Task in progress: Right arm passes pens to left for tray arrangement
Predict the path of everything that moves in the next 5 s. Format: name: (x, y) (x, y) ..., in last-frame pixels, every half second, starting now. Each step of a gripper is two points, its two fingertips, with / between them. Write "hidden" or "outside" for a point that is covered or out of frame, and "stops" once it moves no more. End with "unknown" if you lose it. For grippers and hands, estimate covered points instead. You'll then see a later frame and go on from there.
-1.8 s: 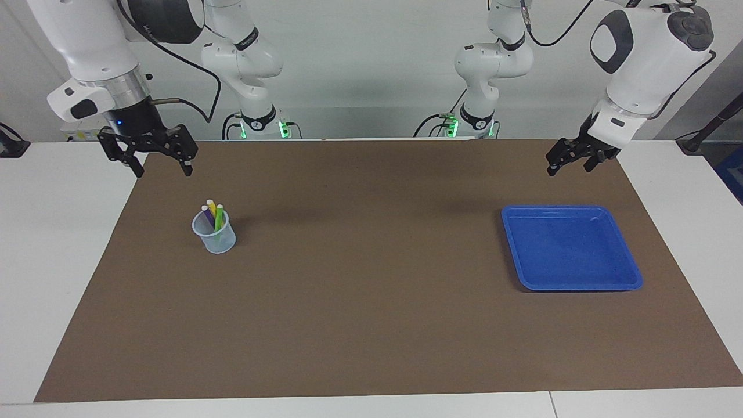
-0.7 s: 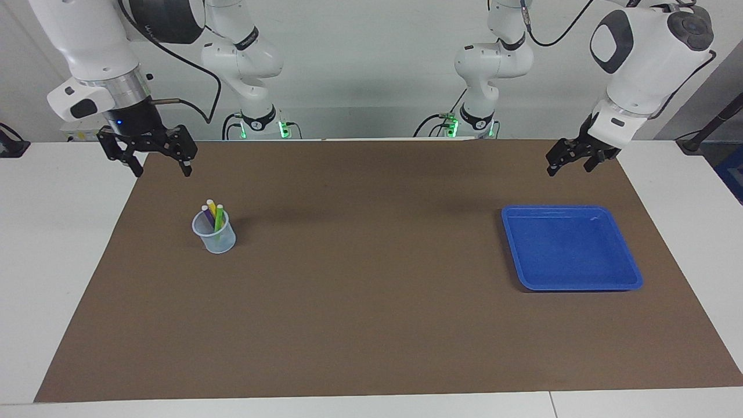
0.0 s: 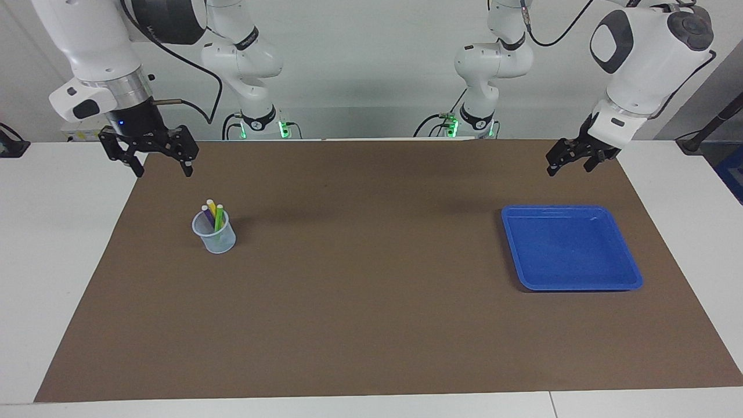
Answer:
robot's left gripper: (553, 173)/(587, 169) (553, 173)/(587, 169) (553, 173)/(587, 169) (553, 173)/(587, 169) (553, 173)/(587, 169) (553, 173)/(587, 169) (553, 173)/(587, 169) (553, 173)/(587, 169) (553, 173)/(587, 169) (552, 173)/(586, 169) (538, 170)/(572, 166)
robot's right gripper: (142, 174)/(188, 174) (149, 176)/(194, 176) (168, 181)/(210, 181) (178, 191)/(218, 191) (185, 198)/(223, 196) (193, 207)/(229, 205) (191, 208)/(224, 205) (191, 204)/(223, 200) (189, 207)/(221, 203) (194, 211)/(219, 208) (201, 211)/(211, 210)

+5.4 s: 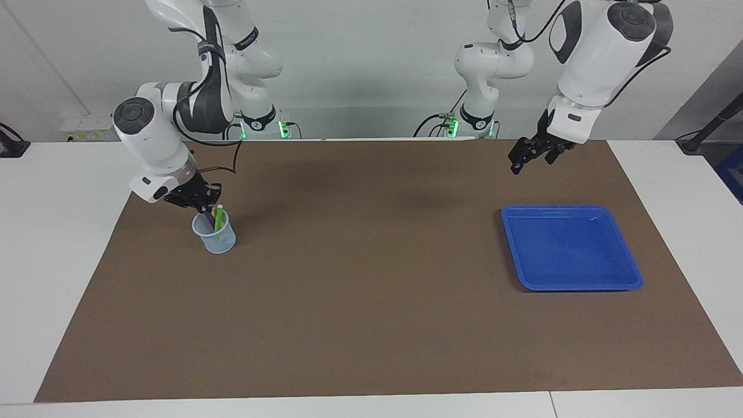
purple pen: (214, 226) (214, 225) (211, 220) (209, 211) (202, 197) (200, 184) (218, 177) (255, 170) (291, 165) (322, 159) (345, 154)
robot's left gripper: (517, 171)/(549, 162) (500, 170)/(526, 156) (489, 170)/(507, 153) (485, 171)/(498, 150) (476, 171)/(486, 148) (467, 177)/(473, 153) (450, 183)/(446, 158) (444, 184)/(435, 158) (433, 179)/(423, 153) (424, 177)/(413, 150) (396, 167)/(382, 141)
robot's right gripper: (203, 211)/(210, 210) (203, 210)/(209, 209) (199, 204)/(206, 203) (197, 197)/(204, 196) (192, 185)/(199, 185) (187, 172)/(194, 171) (205, 162)/(212, 160) (242, 156)/(248, 153) (274, 151)/(280, 147) (307, 150)/(312, 146) (324, 144)/(329, 139)

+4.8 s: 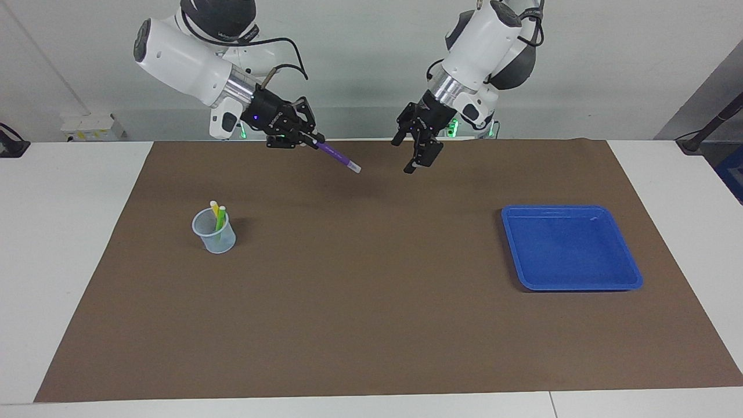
purple pen: (337, 156) (355, 152) (367, 150) (371, 149) stops
robot's left gripper: (408, 171)/(395, 146) (389, 162)/(374, 137) (374, 156)/(358, 131) (373, 157)/(359, 132) (369, 156)/(361, 133) (370, 154)/(362, 131) (369, 154)/(362, 134) (369, 155)/(362, 137) (370, 154)/(365, 139) (371, 153)/(369, 148) (371, 153)/(370, 148)
robot's right gripper: (318, 146)/(323, 141) (331, 144)/(335, 139) (354, 140)/(359, 135) stops

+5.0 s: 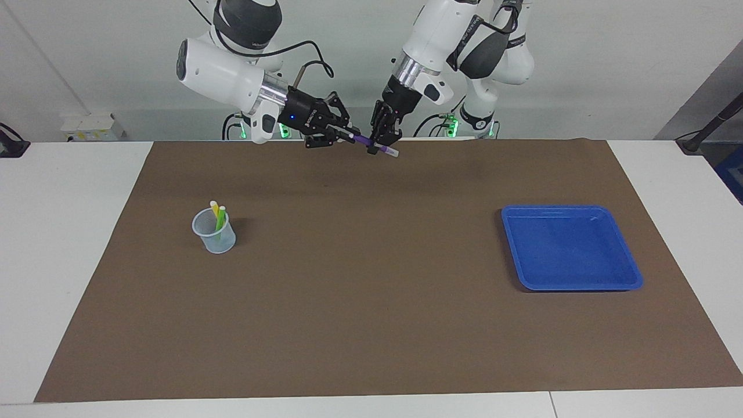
purple pen: (374, 145) (375, 146) (404, 158) (452, 174) (498, 181) (519, 190) (544, 203) (550, 228) (548, 244) (543, 249) (541, 251)
robot's left gripper: (371, 153)/(370, 148) (371, 153)/(370, 149) (399, 167)/(398, 162) (448, 182)/(447, 177) (497, 187)/(497, 182) (516, 191)/(520, 188) (538, 206)/(544, 205) (545, 230)/(551, 229) (541, 247)/(547, 247) (541, 248)/(549, 247) (536, 247)/(555, 246)
robot's right gripper: (355, 140)/(359, 134) (344, 149)/(360, 125) (324, 161)/(347, 132) (284, 178)/(312, 155) (246, 188)/(279, 170) (215, 192)/(251, 178) (202, 199)/(238, 187) (203, 208)/(235, 198) (203, 213)/(234, 203) (198, 214)/(227, 204) (200, 213)/(228, 203)

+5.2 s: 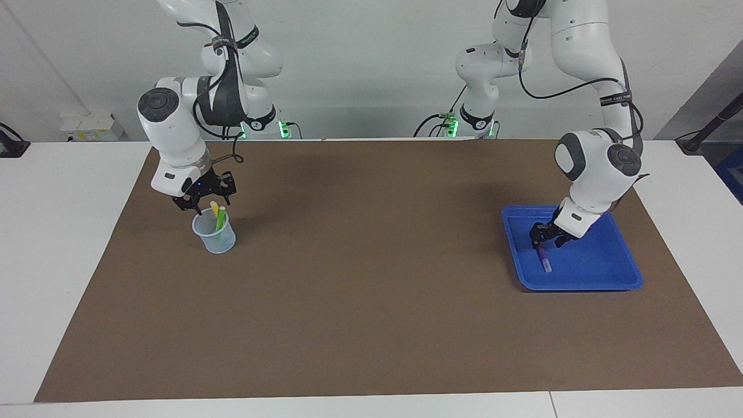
green pen: (218, 226) (218, 226) (218, 226) (218, 226) (218, 226) (218, 226) (216, 226) (216, 226) (215, 222) (211, 209) (206, 192)
robot's left gripper: (536, 247)/(557, 246) (535, 243)/(561, 235) (520, 230)/(543, 216) (492, 222)/(512, 204) (477, 220)/(495, 200) (457, 217)/(475, 196) (432, 210)/(450, 189) (428, 210)/(444, 189) (422, 211)/(435, 187) (413, 207)/(425, 183) (412, 209)/(421, 184)
robot's right gripper: (201, 213)/(227, 204) (207, 212)/(224, 206) (214, 210)/(218, 209) (214, 210)/(218, 208) (206, 213)/(226, 205) (208, 214)/(226, 207) (211, 213)/(218, 210) (211, 213)/(218, 210) (208, 207)/(215, 204) (201, 193)/(208, 190) (194, 175)/(202, 172)

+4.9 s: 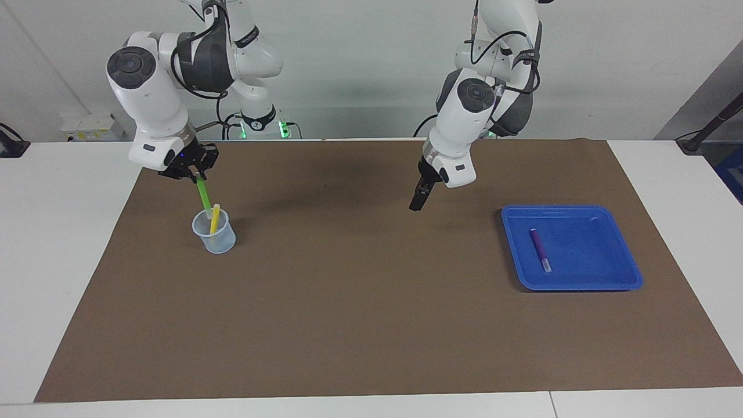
green pen: (206, 196) (206, 178) (240, 173) (268, 167) (293, 165) (317, 164) (326, 161) (333, 159) stops
robot's left gripper: (413, 209)/(423, 185) (406, 206)/(410, 180) (391, 202)/(390, 175) (384, 199)/(381, 171) (369, 193)/(368, 166) (352, 185)/(351, 159) (333, 172)/(331, 147) (326, 162)/(325, 139) (325, 160)/(324, 141) (325, 162)/(323, 147) (331, 169)/(329, 153)
robot's right gripper: (195, 179)/(203, 177) (194, 160)/(202, 157) (227, 156)/(234, 152) (253, 151)/(259, 146) (275, 150)/(280, 144) (299, 151)/(304, 144) (312, 147)/(316, 141) stops

